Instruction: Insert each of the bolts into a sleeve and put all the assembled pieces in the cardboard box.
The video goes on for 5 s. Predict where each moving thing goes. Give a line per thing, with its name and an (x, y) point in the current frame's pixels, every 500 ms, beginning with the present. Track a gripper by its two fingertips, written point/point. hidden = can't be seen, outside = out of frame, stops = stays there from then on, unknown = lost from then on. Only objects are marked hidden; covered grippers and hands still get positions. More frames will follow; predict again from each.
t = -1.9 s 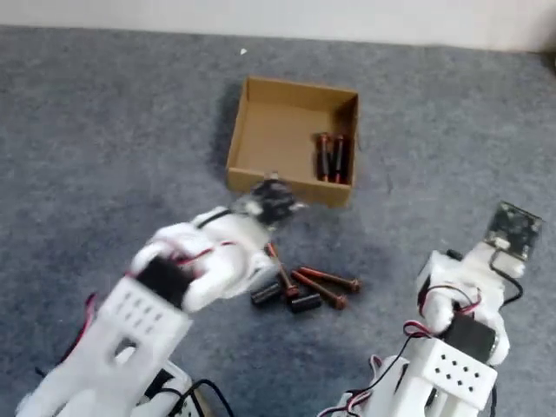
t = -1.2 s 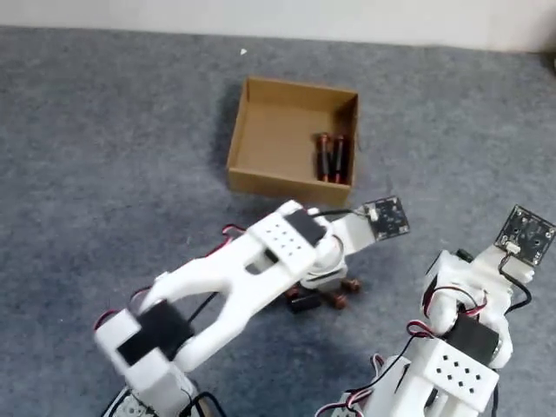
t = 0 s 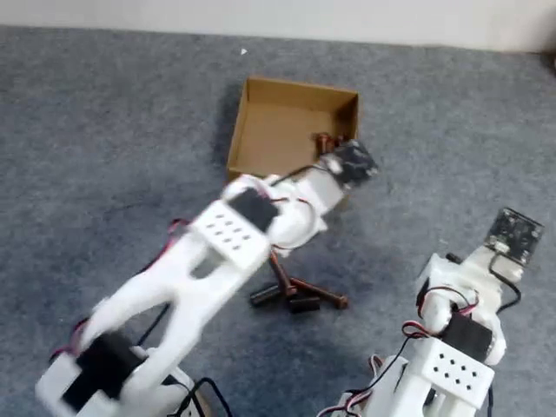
copper bolt: hidden (247, 172) (200, 165) (212, 173) (230, 181) (249, 189) (258, 199) (268, 212) (278, 226) (286, 247) (297, 196)
black sleeve: (453, 262) (381, 240) (311, 196) (280, 215) (261, 227) (265, 229) (271, 230) (275, 232) (279, 233) (286, 249) (297, 198)
left gripper: (297, 211)/(301, 219) (238, 174)/(249, 177) (193, 164)/(208, 166) (205, 166)/(218, 168) (222, 172)/(235, 173) (240, 181)/(253, 180) (238, 191)/(257, 191) (217, 205)/(251, 206) (197, 219)/(244, 221) (169, 239)/(207, 231) (151, 220)/(169, 218)
right gripper: (444, 259)/(460, 267) (369, 237)/(390, 240) (299, 195)/(321, 192) (267, 214)/(289, 208) (250, 226)/(270, 218) (254, 228)/(272, 217) (260, 227)/(276, 214) (263, 226)/(283, 214) (266, 225)/(289, 214) (273, 244)/(295, 235) (284, 193)/(307, 187)

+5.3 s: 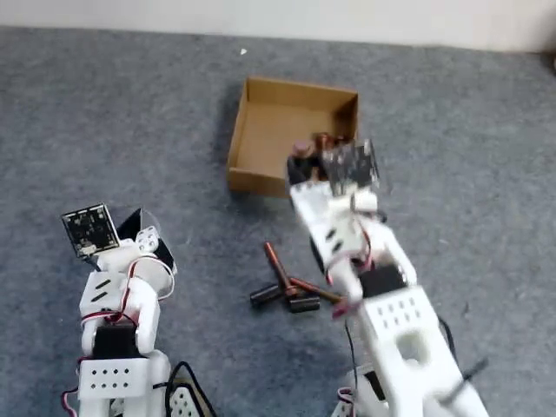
copper bolt: (303, 165) (294, 141) (290, 155) (279, 162) stops
black sleeve: (303, 168) (294, 142) (290, 159) (282, 169) stops
left gripper: (140, 208)/(146, 209) (139, 208)/(145, 209) (133, 208)/(140, 210) (116, 211)/(122, 212) (103, 214)/(109, 215) stops
right gripper: (291, 162)/(314, 158) (282, 140)/(304, 136) (285, 155)/(311, 149) (279, 201)/(306, 189) (266, 273)/(283, 252) (268, 300)/(278, 271) (267, 302)/(270, 276) (265, 304)/(262, 281) (266, 304)/(260, 283) (266, 304)/(260, 285) (273, 285)/(274, 270)

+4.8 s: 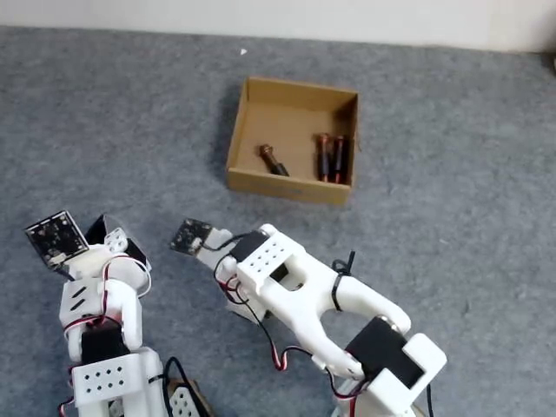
copper bolt: hidden (281, 270) (281, 270) (281, 270) (281, 270) (281, 270) hidden (268, 265) (260, 262) hidden hidden
copper bolt: hidden (320, 290) (320, 290) (320, 290) (320, 290) (321, 288) (328, 278) stops
black sleeve: hidden hidden (354, 236) (405, 220) (422, 218) stops
left gripper: (103, 214)/(109, 215) (103, 214)/(109, 215) (123, 228)/(149, 232) (210, 222)/(227, 248) (252, 240)/(256, 272) (279, 252)/(275, 279) (281, 261)/(275, 277) (265, 255)/(260, 273) (259, 254)/(254, 268) (267, 261)/(264, 271) (271, 262)/(268, 272)
right gripper: (267, 303)/(260, 287) (283, 257)/(295, 246) (345, 237)/(364, 235) (394, 218)/(414, 222) (411, 215)/(431, 222) stops

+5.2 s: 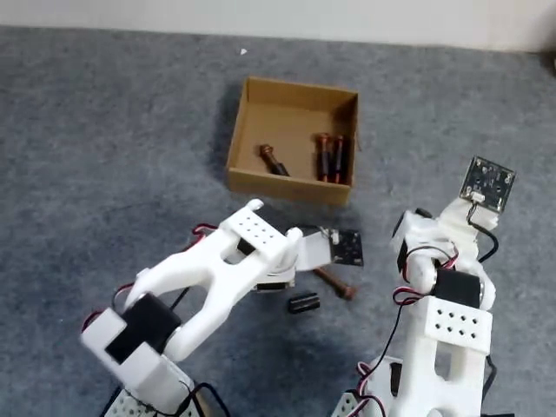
copper bolt: hidden hidden (241, 209) (242, 195) (261, 193) (276, 196) (280, 214) (282, 230) (289, 239) (302, 244) (300, 213)
black sleeve: (422, 217) (419, 219) (348, 217) (303, 225) (281, 230) (281, 232) (281, 233) (281, 235) (288, 240) (301, 246) (300, 216)
left gripper: (272, 262)/(269, 272) (255, 227)/(260, 235) (239, 205)/(253, 208) (235, 183)/(250, 183) (251, 179)/(266, 178) (265, 183)/(280, 182) (272, 200)/(288, 203) (257, 213)/(288, 228) (226, 219)/(257, 233) (196, 221)/(210, 226) (178, 237)/(186, 239)
right gripper: (412, 215)/(432, 221) (408, 217)/(428, 222) (336, 215)/(359, 215) (291, 225)/(313, 219) (268, 229)/(290, 220) (269, 230)/(290, 221) (269, 230)/(291, 221) (268, 230)/(292, 222) (275, 234)/(300, 226) (288, 240)/(312, 231) (286, 213)/(311, 205)

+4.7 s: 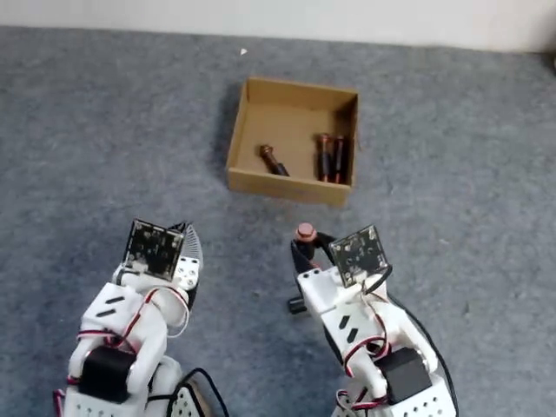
copper bolt: (307, 246) (297, 190) (293, 141) (296, 152) stops
black sleeve: (306, 248) (297, 192) (293, 143) (295, 154) hidden (297, 163) stops
black sleeve: (304, 303) (304, 303) (304, 303) (304, 303) (304, 303) (304, 303) hidden hidden hidden hidden (357, 245)
left gripper: (184, 222)/(191, 223) (176, 242)/(184, 244) (176, 242)/(185, 243) (174, 241)/(183, 243) (165, 240)/(173, 242) stops
right gripper: (293, 242)/(317, 234) (283, 190)/(308, 183) (280, 140)/(303, 135) (285, 154)/(309, 149) (294, 165)/(325, 157) (306, 229)/(332, 216) (301, 287)/(318, 266) (296, 310)/(301, 282) (303, 312)/(301, 292) (316, 304)/(314, 287) (344, 261)/(357, 250)

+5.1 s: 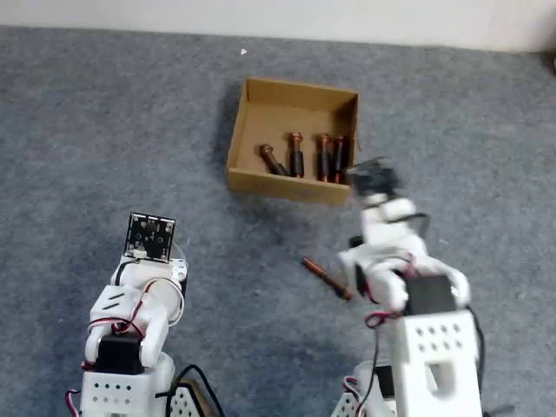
copper bolt: (329, 278) (329, 278) (329, 278) (329, 278) (329, 278) (330, 277) (333, 275) (332, 277) (331, 276) (319, 274) (255, 258)
black sleeve: (357, 245) (399, 246) (441, 247) (449, 248) (451, 248) (453, 249) (464, 254) (484, 260) stops
left gripper: (165, 240)/(173, 242) (195, 241)/(205, 252) (225, 243)/(238, 262) (277, 247)/(280, 272) (318, 253)/(314, 278) (329, 260)/(323, 281) (332, 268)/(327, 281) (333, 271)/(329, 282) (329, 270)/(324, 281) (321, 269)/(317, 279) (255, 253)/(254, 263)
right gripper: (350, 250)/(367, 241) (390, 247)/(409, 246) (430, 244)/(450, 252) (438, 243)/(459, 253) (439, 243)/(460, 253) (442, 244)/(463, 255) (452, 247)/(472, 260) (473, 253)/(492, 267) stops

